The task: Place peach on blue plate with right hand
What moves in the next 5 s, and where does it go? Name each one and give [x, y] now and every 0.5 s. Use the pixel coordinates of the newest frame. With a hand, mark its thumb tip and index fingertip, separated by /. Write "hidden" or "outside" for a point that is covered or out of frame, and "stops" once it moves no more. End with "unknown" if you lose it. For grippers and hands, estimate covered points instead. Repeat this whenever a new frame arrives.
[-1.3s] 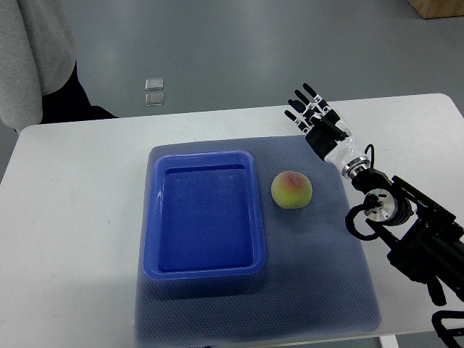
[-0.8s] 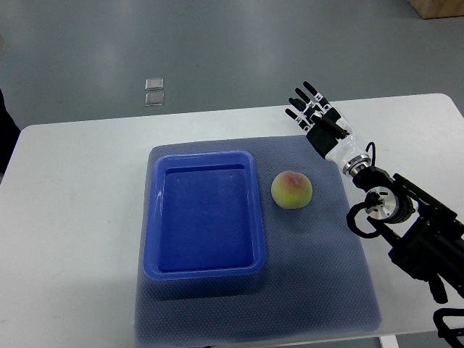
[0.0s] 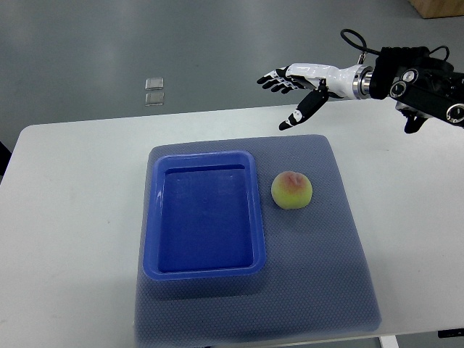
yellow-red peach: [291, 190] [291, 190] [291, 190] [292, 190] [293, 190] [276, 184] [231, 170] [187, 156] [209, 180] [216, 190] [214, 192]
black and white robot hand: [281, 128]/[258, 82] [285, 156]/[249, 122] [287, 183]/[250, 153] [295, 195]/[261, 166] [300, 203]/[270, 175] [285, 203]/[257, 175] [243, 190]/[211, 161] [201, 177]/[166, 148] [220, 199]/[190, 170] [247, 177]/[225, 145] [280, 126]/[266, 89]

